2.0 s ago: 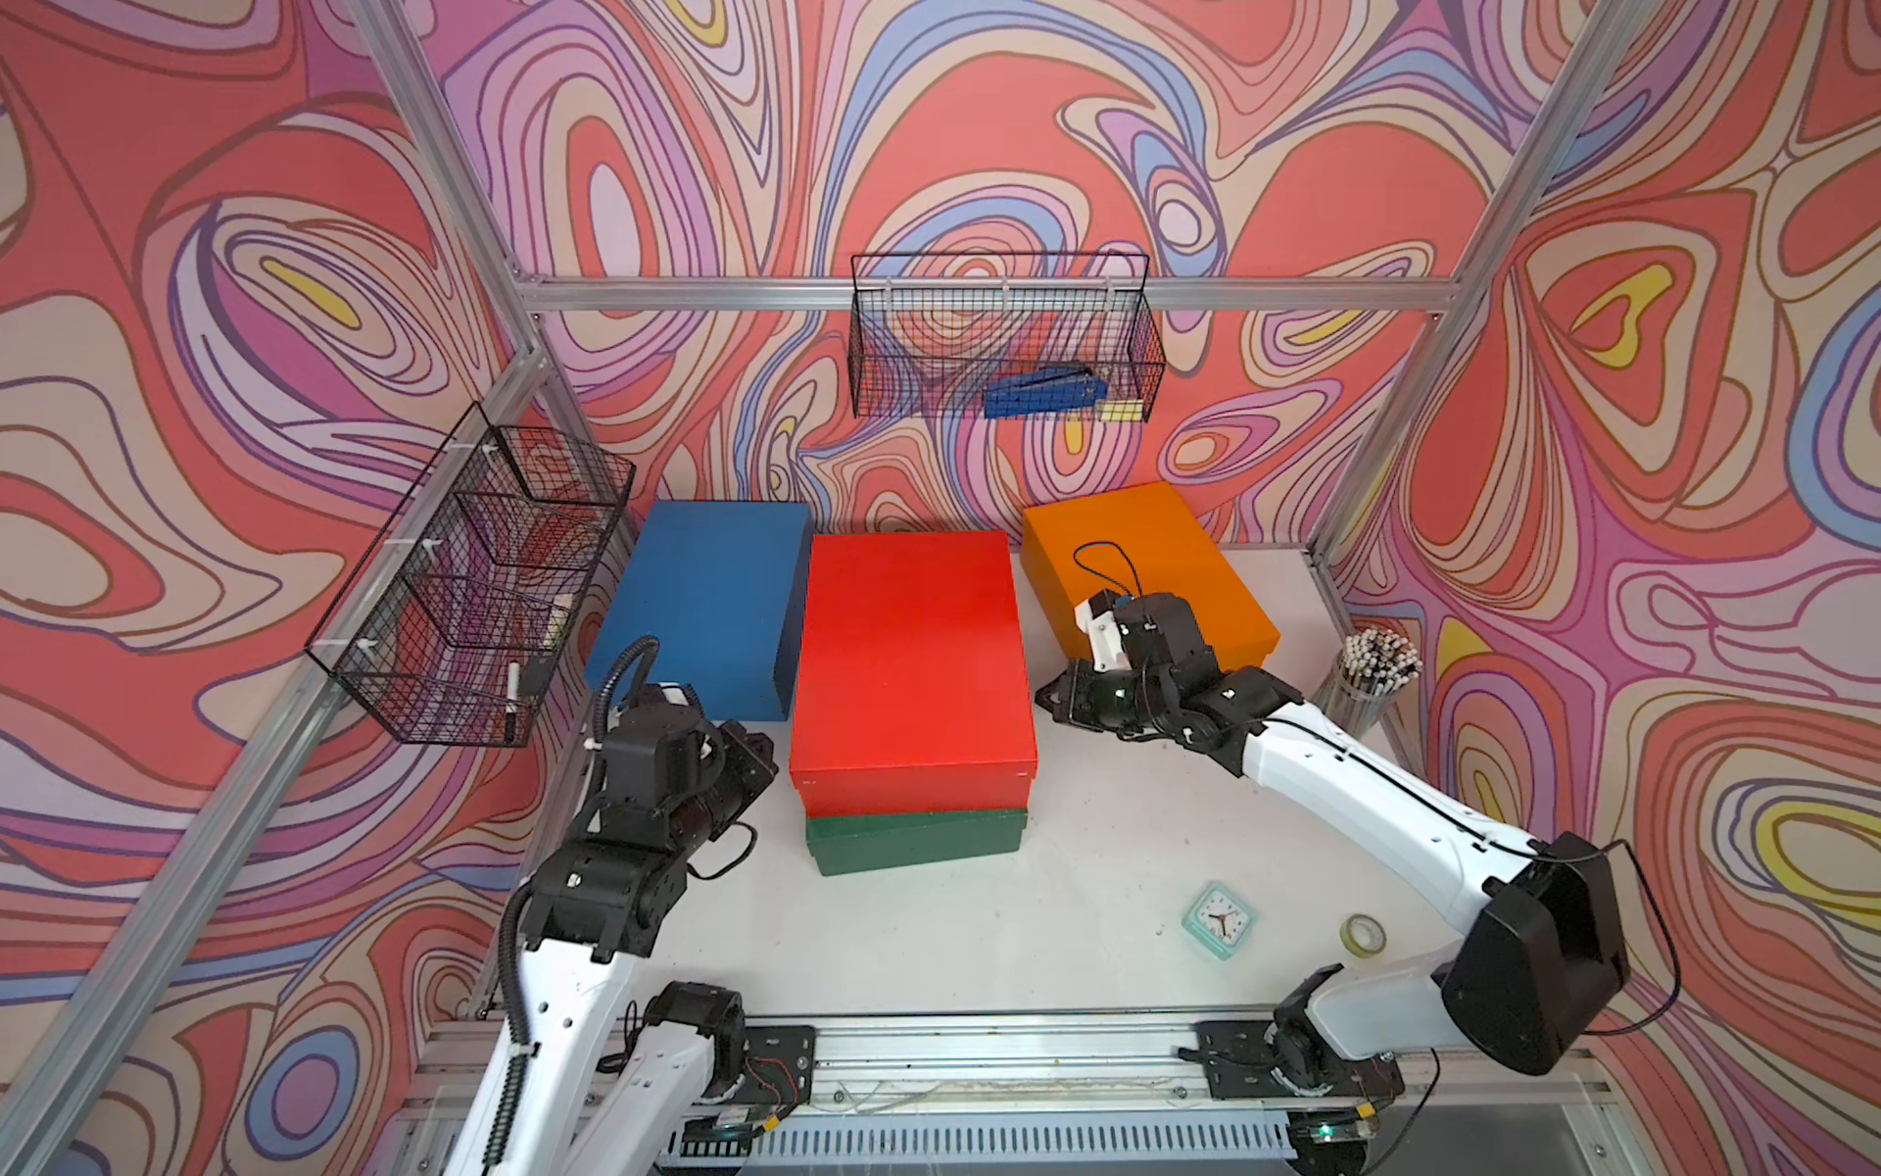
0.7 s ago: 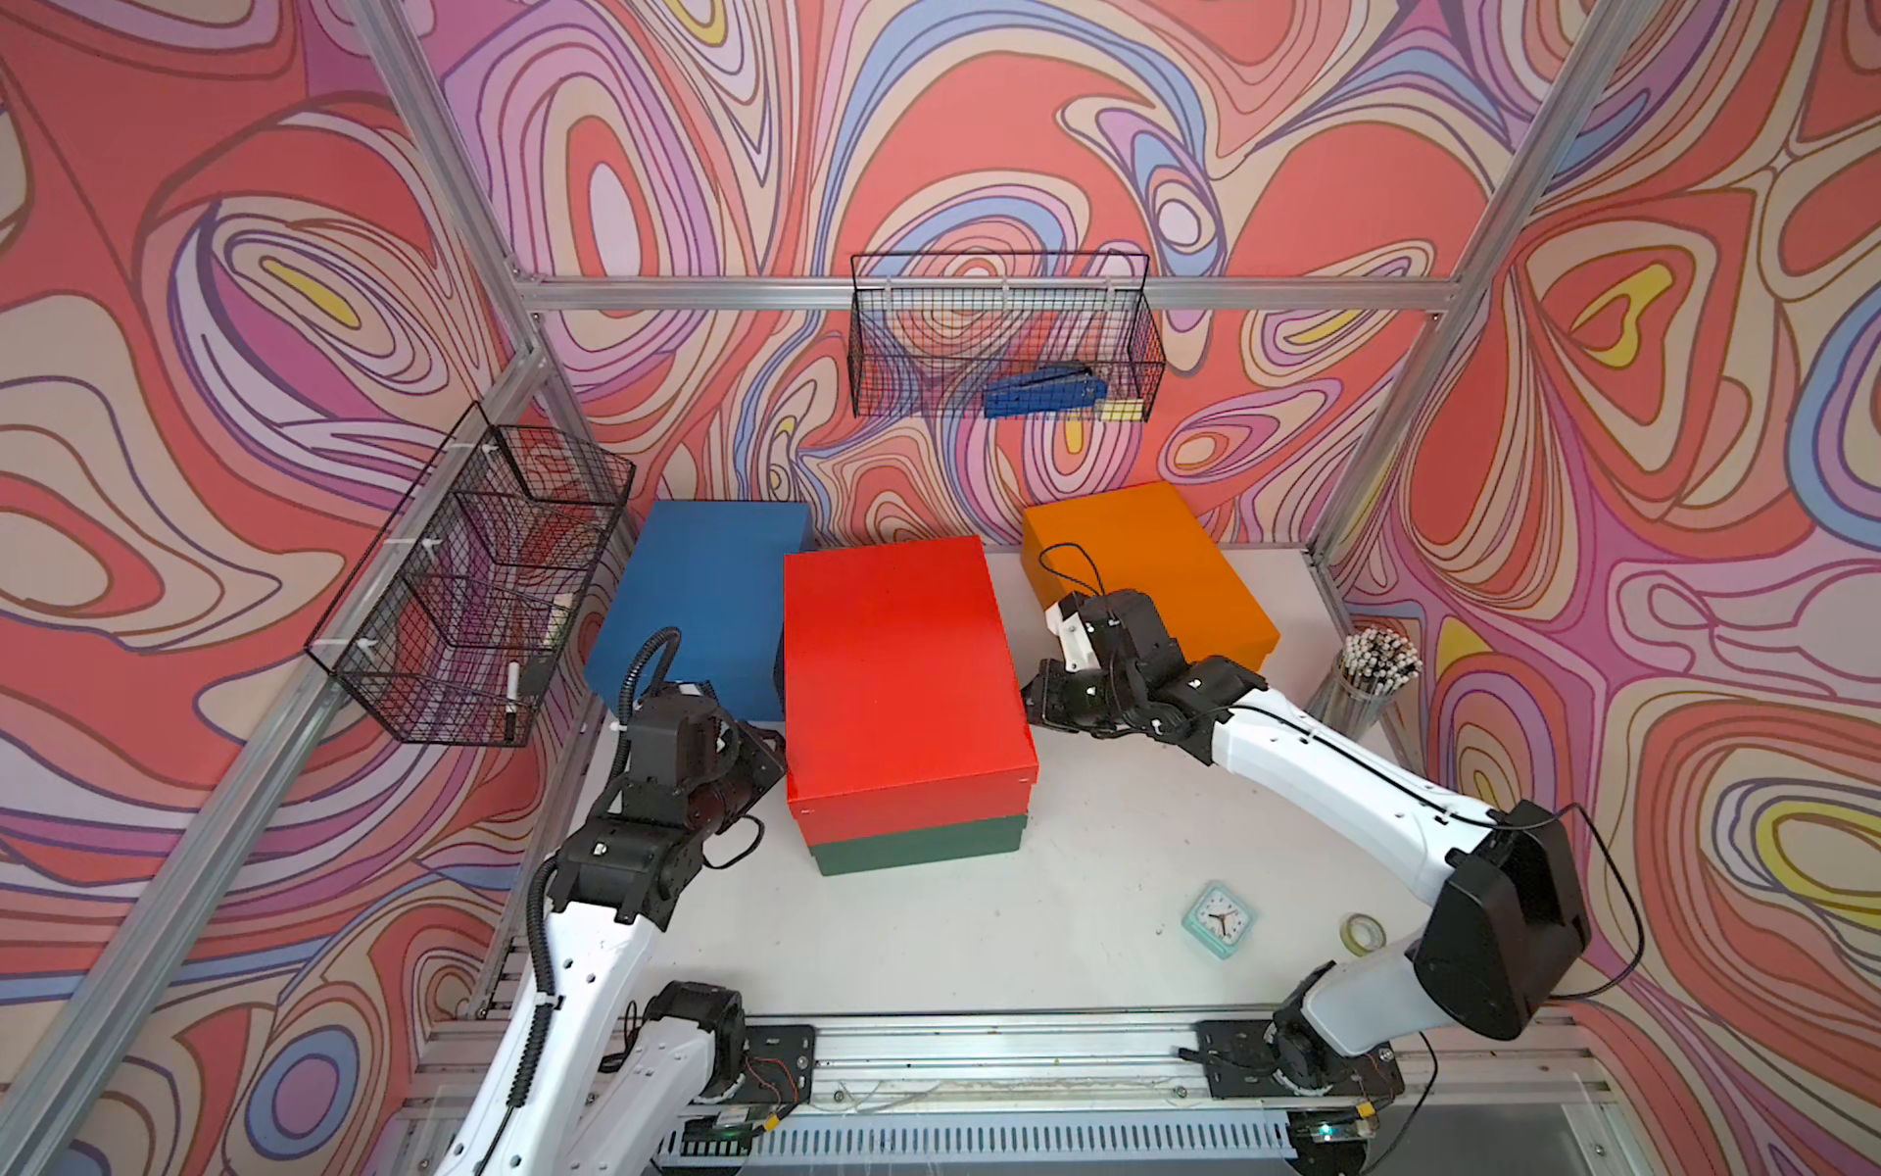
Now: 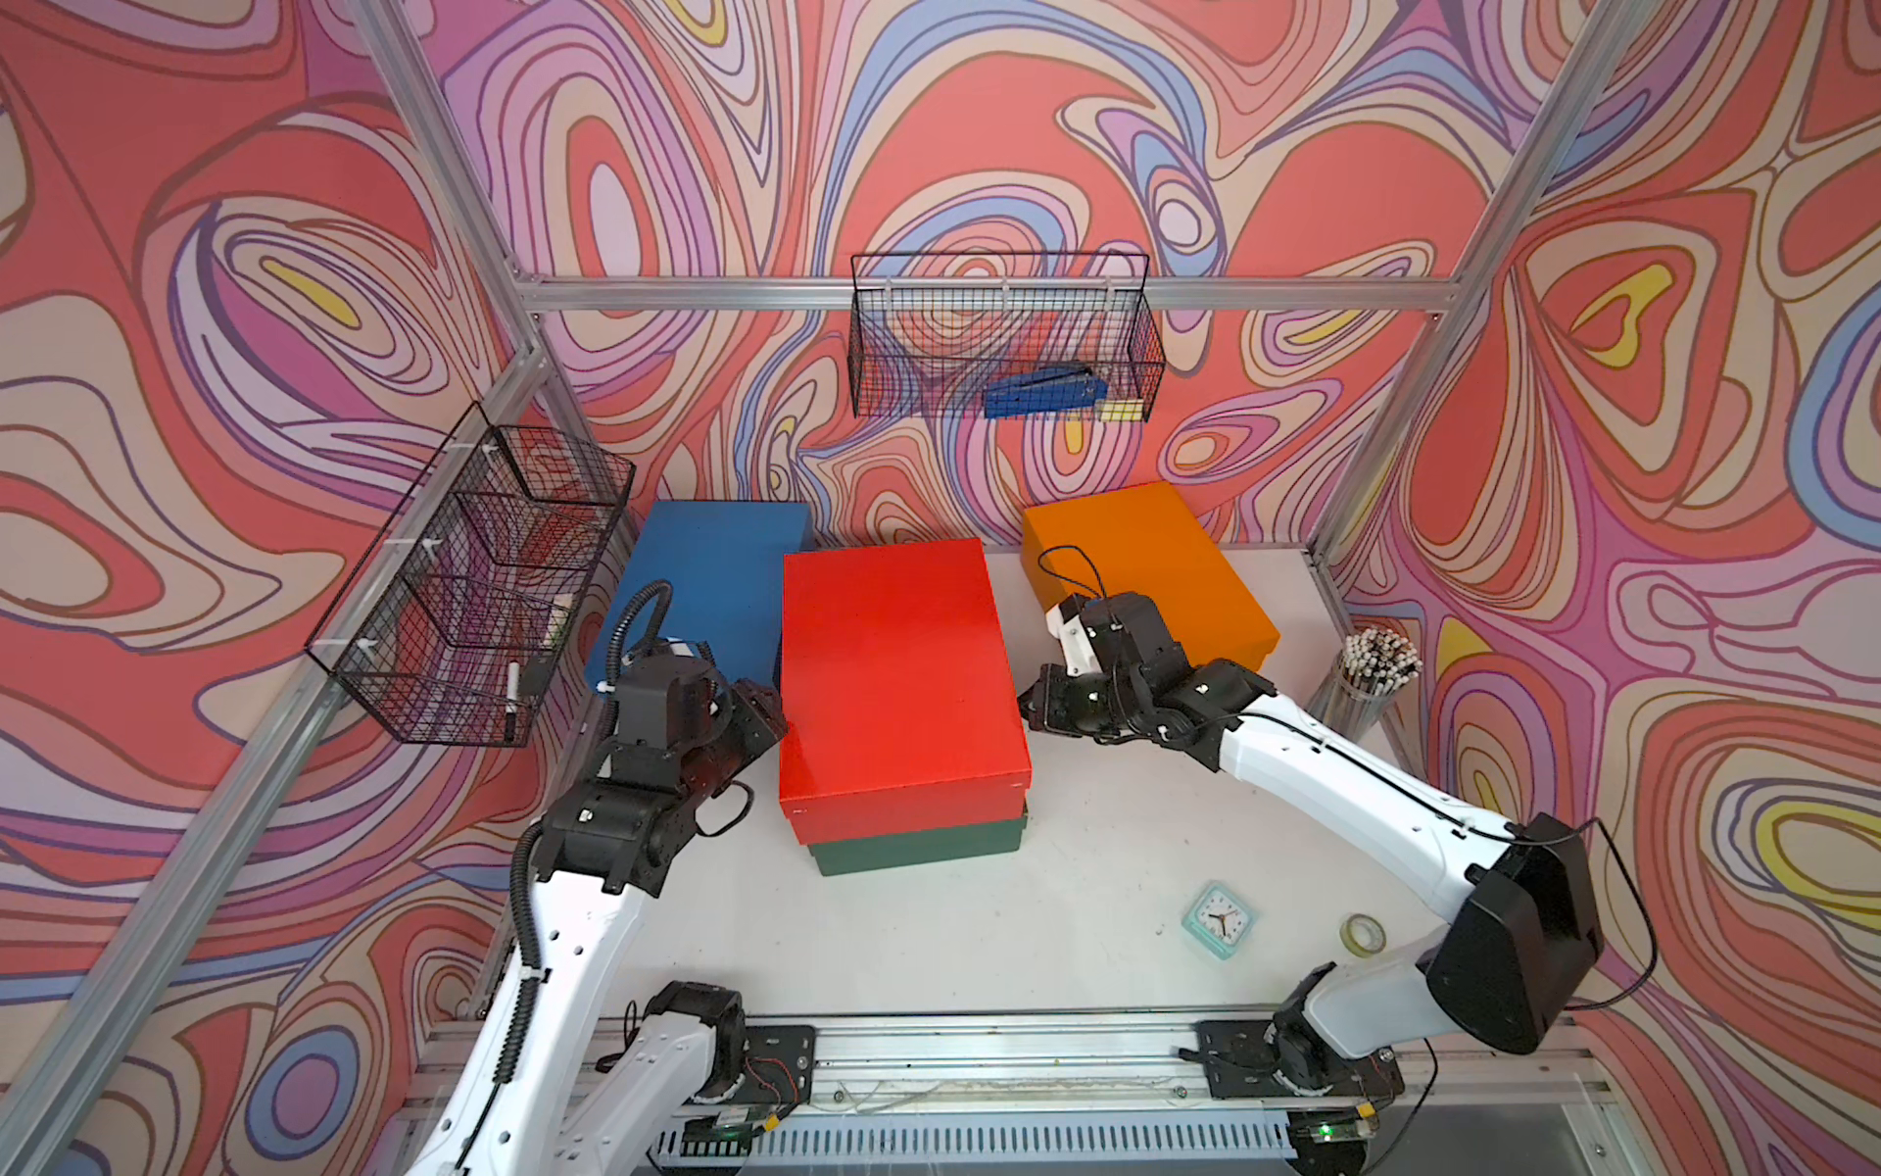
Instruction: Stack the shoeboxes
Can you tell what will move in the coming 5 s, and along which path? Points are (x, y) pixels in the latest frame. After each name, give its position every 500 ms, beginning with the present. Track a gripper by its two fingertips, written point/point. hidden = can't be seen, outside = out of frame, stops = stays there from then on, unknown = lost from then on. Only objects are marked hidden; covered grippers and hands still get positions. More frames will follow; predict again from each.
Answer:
robot's left gripper: (743, 720)/(775, 694) (804, 618)/(837, 601) (995, 590)/(1032, 585) (1104, 655)/(1156, 659) (1107, 698)/(1178, 708) (1087, 678)/(1162, 680) (1091, 676)/(1164, 671) (1059, 681)/(1127, 671) (1042, 700)/(1109, 688) (1070, 706)/(1138, 695) (1054, 595)/(1126, 585)
robot's right gripper: (1017, 704)/(1018, 705) (1076, 666)/(1077, 667) (1137, 612)/(1174, 629) (1199, 576)/(1252, 606) (1198, 570)/(1257, 598) (1207, 562)/(1268, 584) (1199, 565)/(1256, 584) (1182, 593)/(1231, 617) (1167, 641)/(1213, 664) (1182, 656)/(1233, 684) (1171, 616)/(1224, 643)

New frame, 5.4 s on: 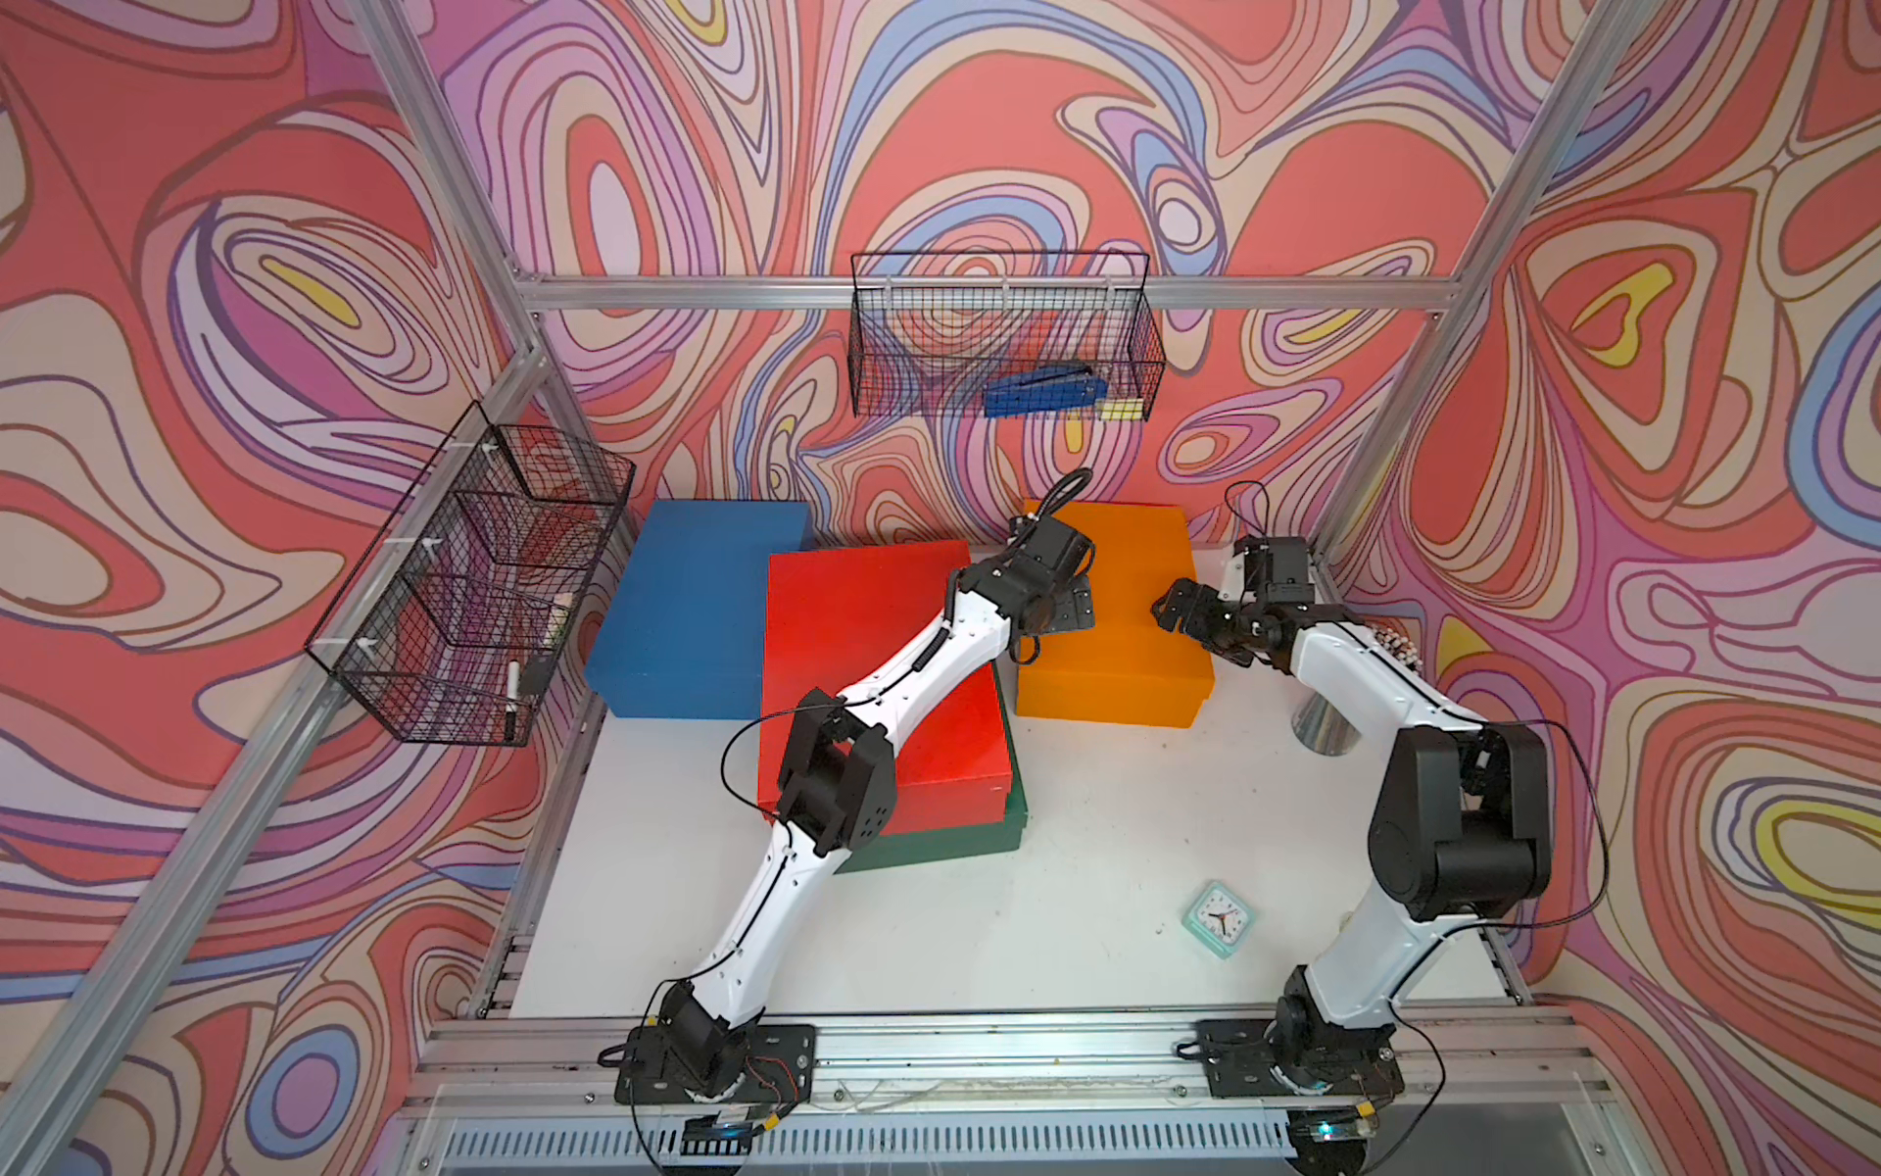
orange shoebox: (1114, 612) (1114, 616) (1128, 640) (1145, 669) (1145, 670) (1141, 661) (1140, 653) (1149, 650) (1152, 622) (1155, 594) (1170, 567)
robot's left gripper: (1011, 613)/(1077, 604) (1021, 634)/(1084, 621) (1039, 662)/(1103, 649) (1051, 696)/(1118, 684) (1047, 693)/(1113, 678) (1054, 680)/(1113, 664) (1053, 667)/(1114, 650) (1053, 648)/(1115, 632) (1046, 634)/(1110, 619) (1045, 601)/(1112, 584) (1058, 575)/(1131, 559)
robot's right gripper: (1155, 609)/(1206, 634) (1148, 616)/(1196, 642) (1166, 665)/(1215, 695) (1183, 696)/(1242, 730) (1178, 677)/(1235, 709) (1177, 662)/(1223, 694) (1191, 660)/(1223, 683) (1206, 647)/(1235, 667) (1212, 630)/(1230, 643) (1221, 598)/(1238, 610) (1250, 579)/(1268, 592)

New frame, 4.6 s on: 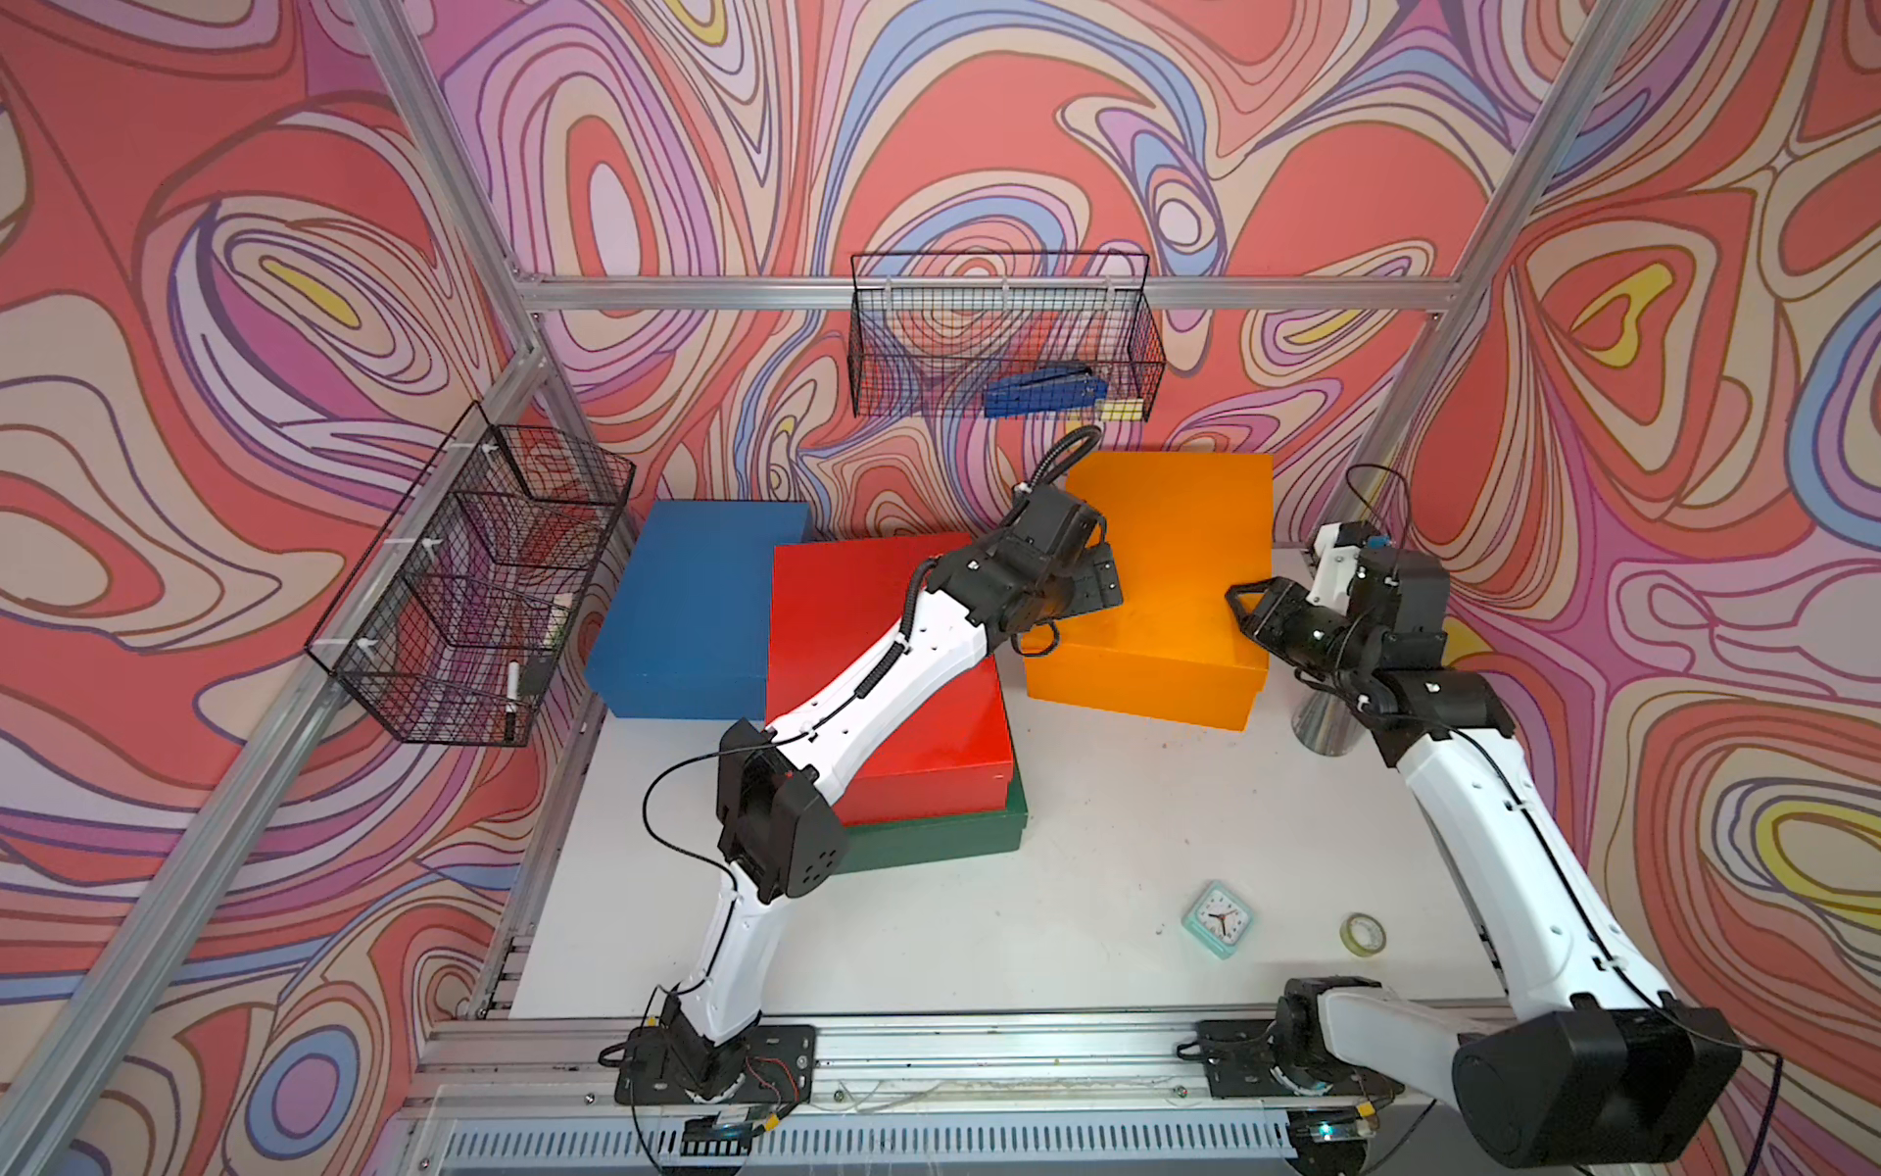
orange shoebox: (1155, 588) (1172, 565) (1179, 556) (1146, 559) (1013, 568) (910, 600) (873, 629) stops
robot's left gripper: (1048, 594)/(1115, 577) (1061, 578)/(1135, 564) (1051, 575)/(1135, 566) (1018, 590)/(1108, 583) (889, 592)/(983, 578) (794, 644)/(888, 625) (753, 670)/(842, 642) (758, 660)/(843, 632) (748, 611)/(841, 585) (663, 621)/(724, 588) (696, 662)/(696, 662)
robot's right gripper: (1227, 592)/(1244, 604) (1256, 585)/(1274, 597) (1269, 591)/(1286, 603) (1254, 596)/(1265, 607) (1106, 591)/(1121, 598) (1010, 605)/(1026, 609) (976, 618)/(995, 623) (966, 616)/(999, 622) (962, 612)/(1018, 615) (1055, 559)/(1099, 570) (1071, 611)/(1072, 611)

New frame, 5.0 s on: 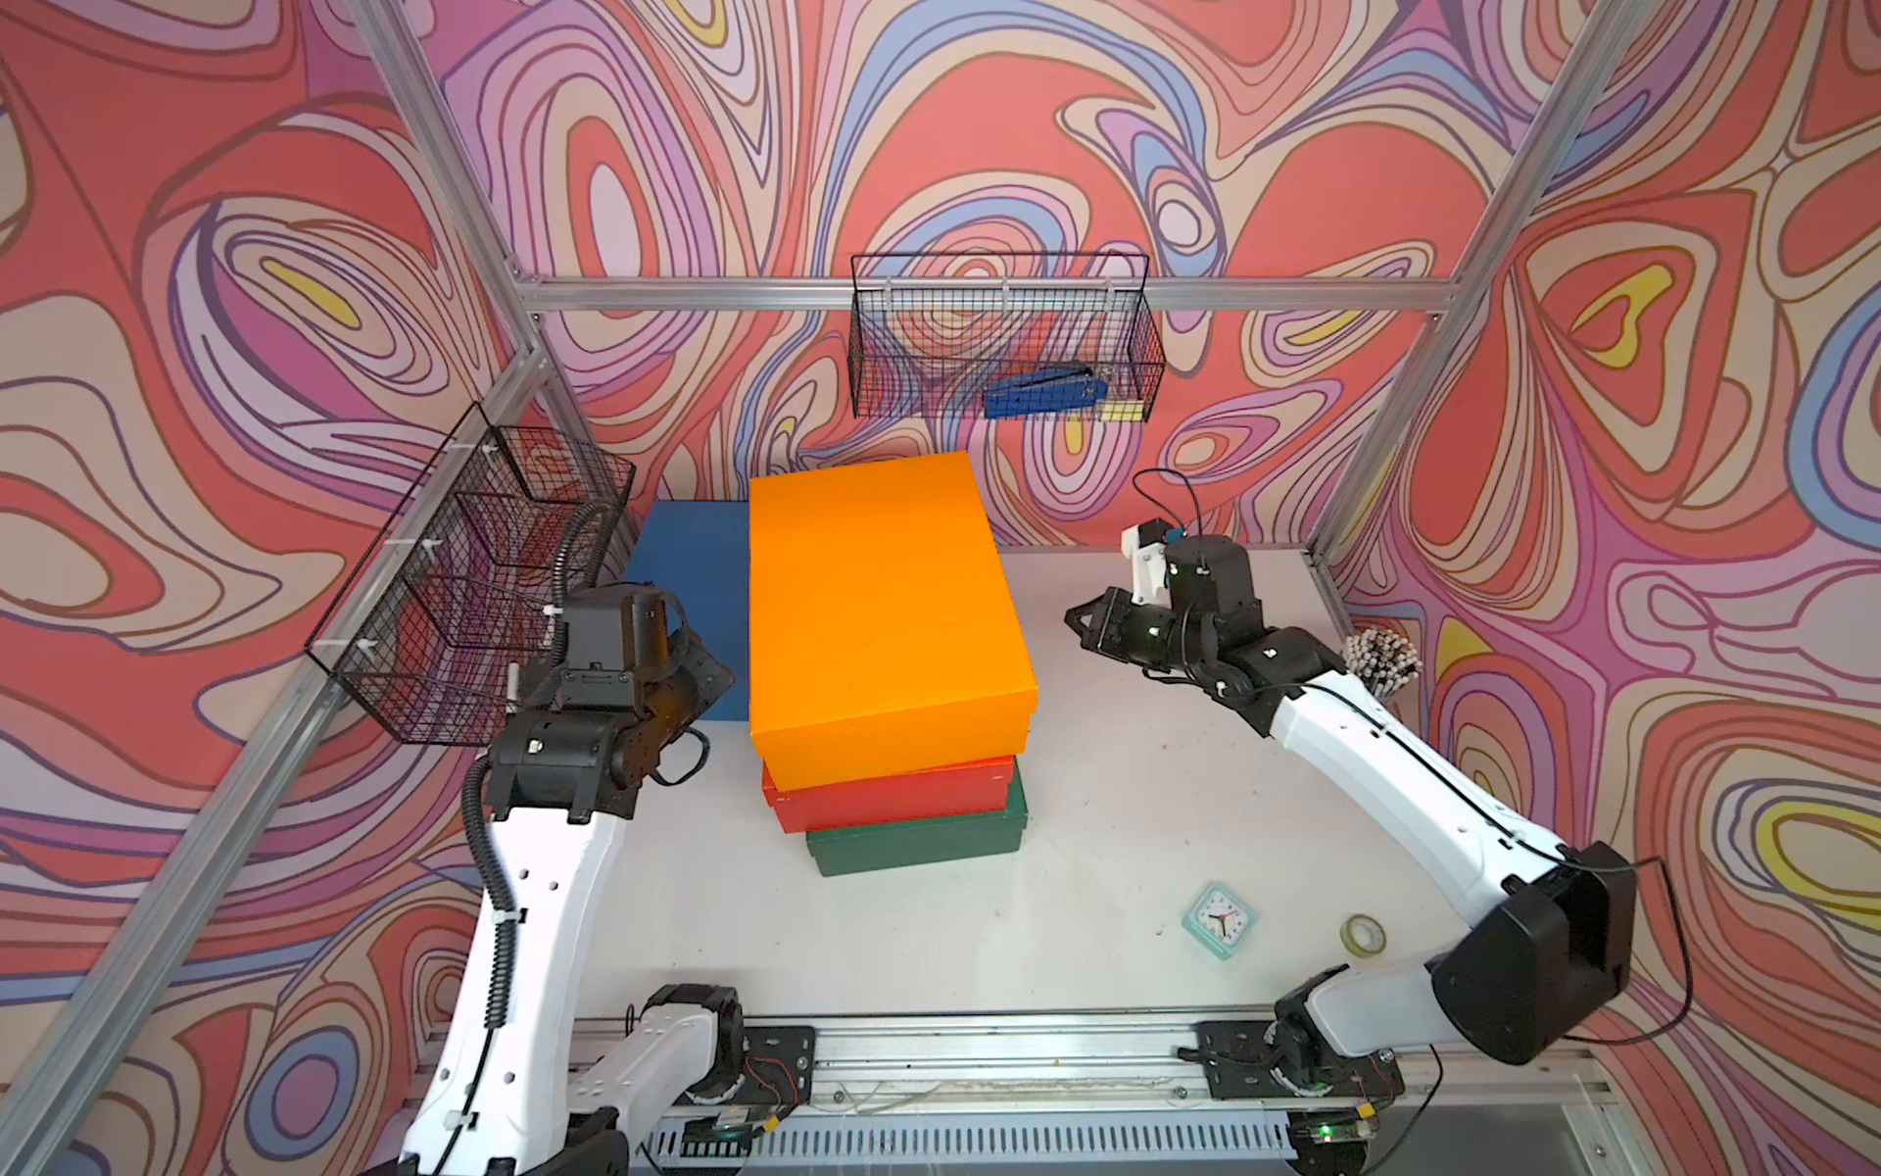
orange shoebox: (885, 620) (887, 620) (894, 617) (897, 616) (899, 612) (896, 614) (897, 614) (904, 614) (934, 601) (996, 583) (1042, 592)
red shoebox: (885, 679) (887, 678) (894, 676) (897, 675) (899, 671) (896, 673) (897, 673) (904, 670) (931, 660) (990, 647) (1029, 648)
green shoebox: (908, 735) (908, 735) (908, 735) (908, 735) (908, 735) (908, 735) (908, 735) (909, 734) (924, 725) (972, 705) (1000, 698)
robot's left gripper: (698, 667)/(698, 667) (743, 738)/(743, 738) (771, 734)/(771, 734) (760, 748)/(760, 748) (777, 738)/(777, 738) (755, 749)/(755, 749) (740, 778)/(740, 778) (785, 785)/(785, 785) (818, 778)/(818, 778) (876, 733)/(876, 733) (911, 725)/(911, 725)
robot's right gripper: (1068, 615)/(1069, 615) (1046, 673)/(1047, 673) (1036, 705)/(1037, 705) (1029, 707)/(1030, 707) (1025, 711)/(1026, 711) (1022, 714)/(1023, 715) (1022, 715)/(1023, 716) (1016, 728)/(1017, 728) (1027, 719)/(1027, 720) (1091, 706)/(1092, 706) (1123, 705)/(1123, 705)

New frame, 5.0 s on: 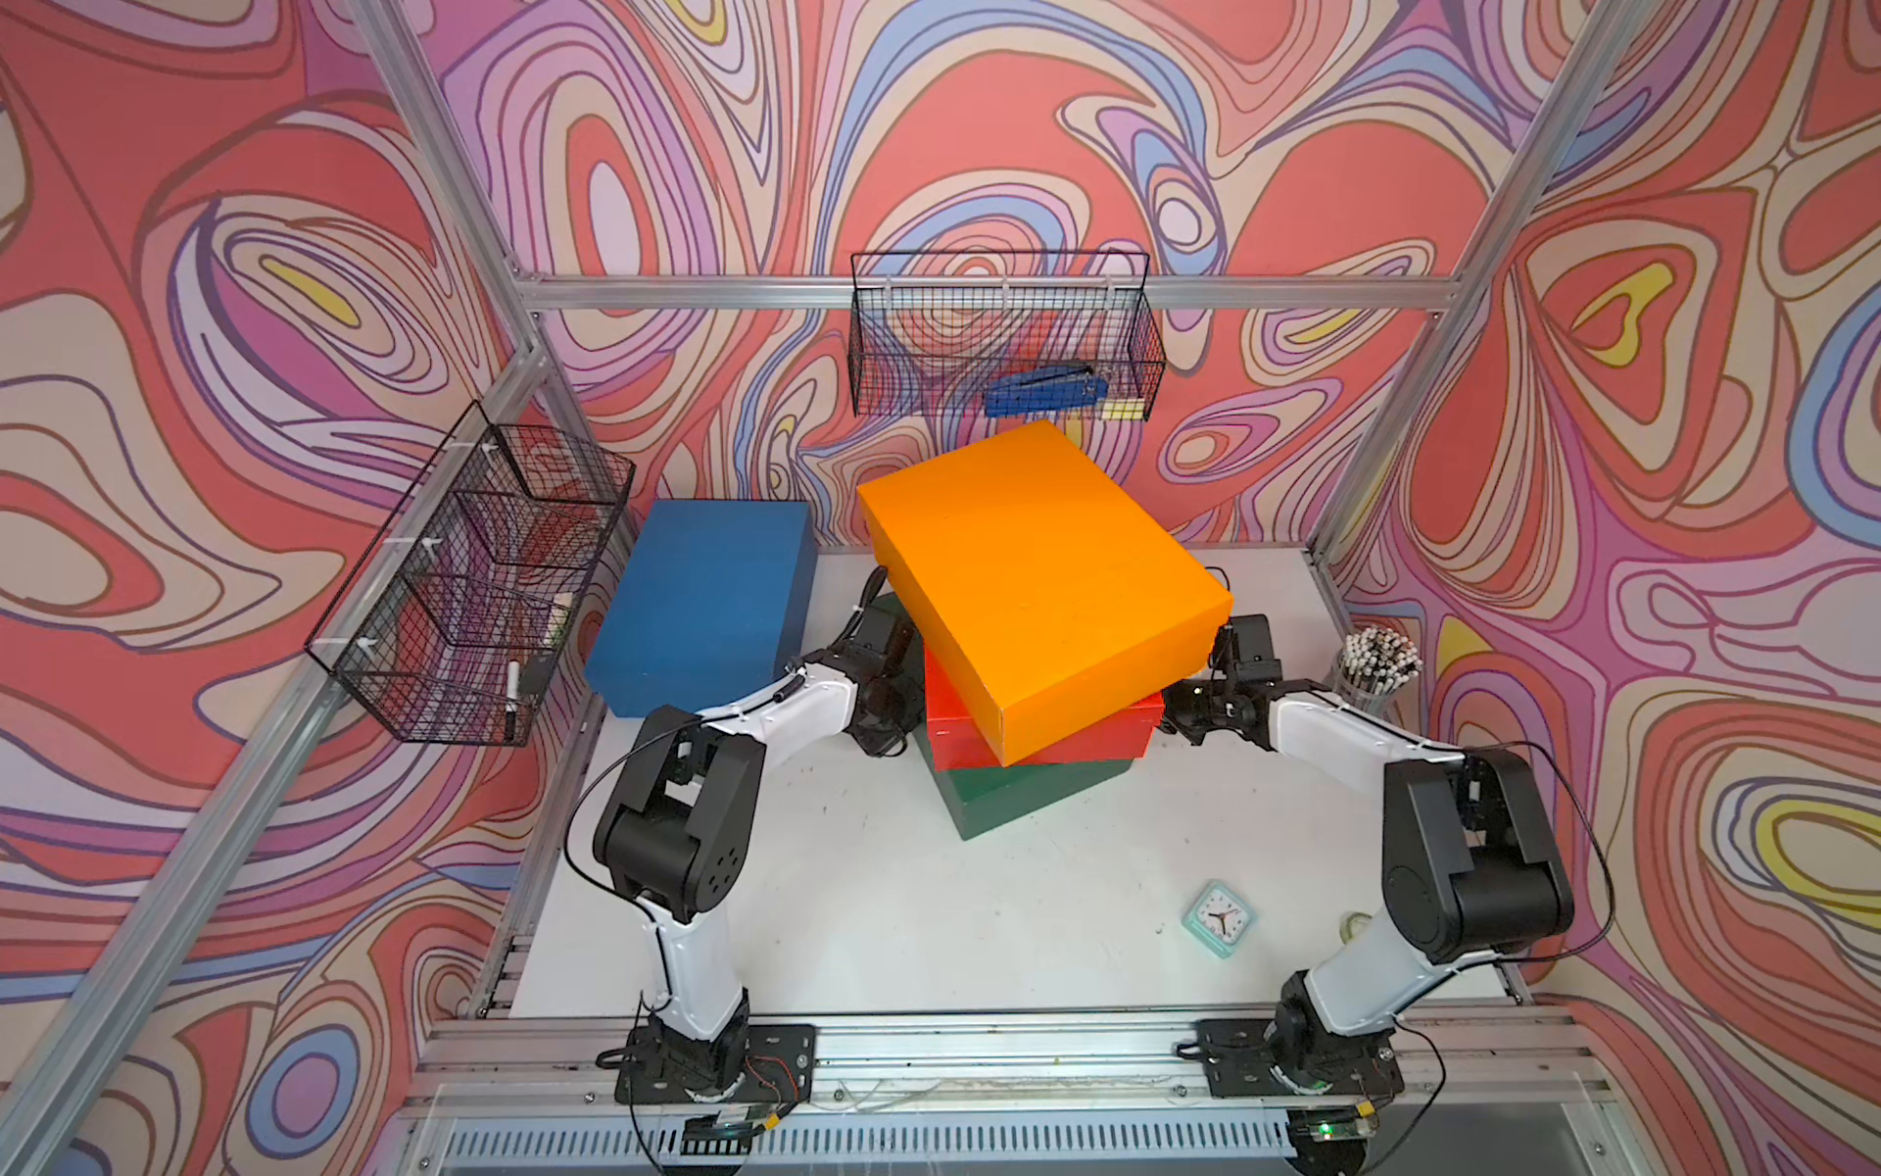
orange shoebox: (1040, 591) (1058, 600) (1093, 609) (1129, 617) stops
red shoebox: (1029, 647) (1040, 664) (1070, 673) (1099, 682) stops
green shoebox: (999, 697) (1014, 709) (1035, 714) (1055, 720) stops
robot's left gripper: (911, 724)/(911, 724) (910, 737)/(910, 737) (924, 735)/(924, 735) (953, 738)/(953, 738) (909, 725)/(909, 725) (909, 719)/(909, 719) (928, 645)/(928, 645) (944, 616)/(944, 616) (963, 603)/(963, 603) (940, 609)/(940, 609) (918, 678)/(918, 678)
robot's right gripper: (1123, 703)/(1123, 704) (1125, 733)/(1126, 734) (1146, 755)/(1146, 756) (1196, 747)/(1197, 748) (1230, 744)/(1230, 745) (1264, 704)/(1265, 705) (1255, 725)/(1256, 726) (1253, 725)/(1254, 726) (1242, 732)/(1242, 733) (1245, 728)/(1246, 729) (1211, 656)/(1211, 656)

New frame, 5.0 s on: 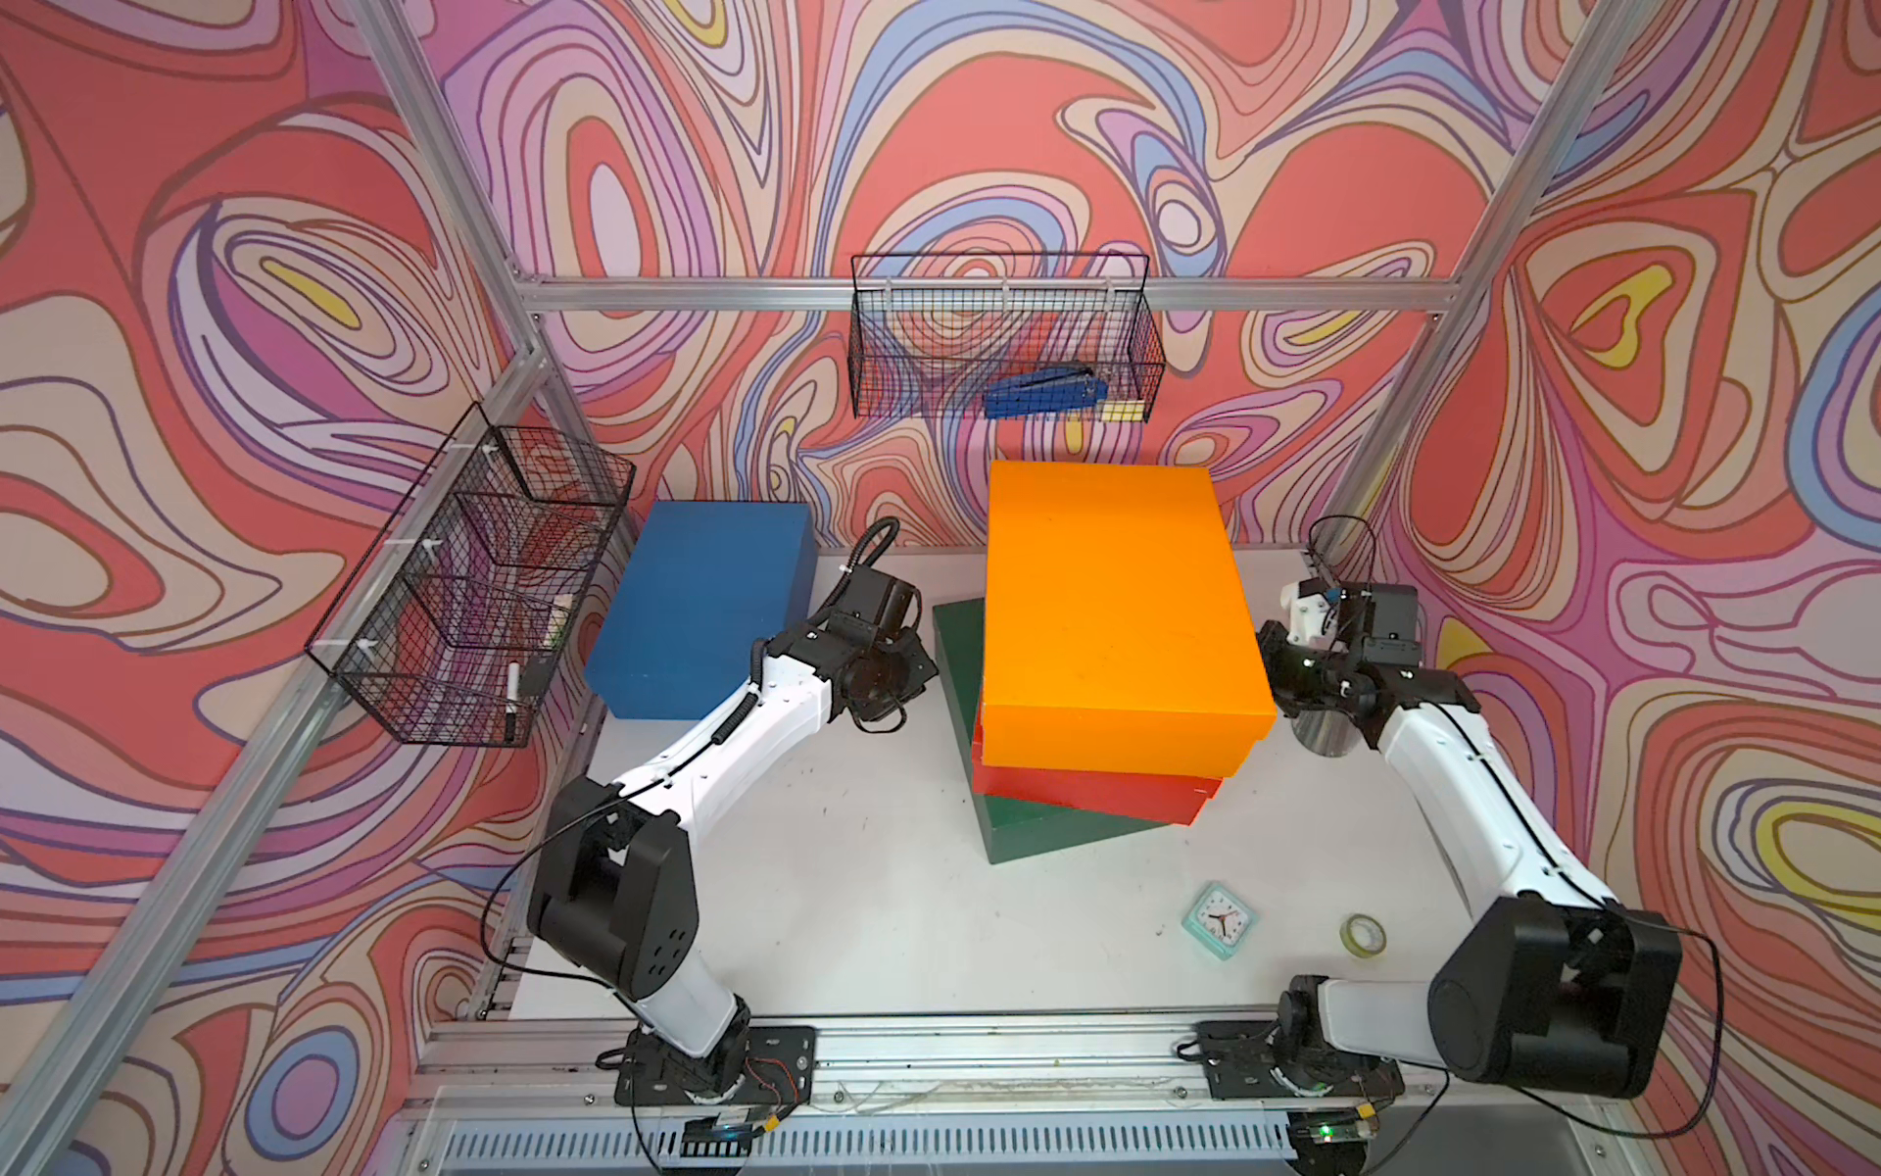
orange shoebox: (1120, 620) (1070, 614) (1081, 617) (1092, 619) (1096, 620) stops
red shoebox: (1102, 682) (1064, 673) stops
robot's left gripper: (918, 678)/(918, 678) (932, 696)/(932, 696) (959, 704)/(959, 704) (968, 711)/(968, 711) (944, 743)/(944, 743) (978, 767)/(978, 767) (989, 763)/(989, 763) (884, 710)/(884, 710) (812, 715)/(813, 715) (735, 737)/(797, 688) (699, 738)/(762, 681)
robot's right gripper: (1211, 656)/(1211, 656) (1162, 626)/(1162, 627) (1165, 618)/(1166, 619) (1177, 600)/(1178, 601) (1212, 670)/(1213, 671) (1196, 742)/(1196, 742) (1199, 743)/(1200, 743) (1265, 661)/(1266, 661) (1359, 555)/(1360, 556) (1078, 531)/(1079, 532) (859, 595)/(861, 594)

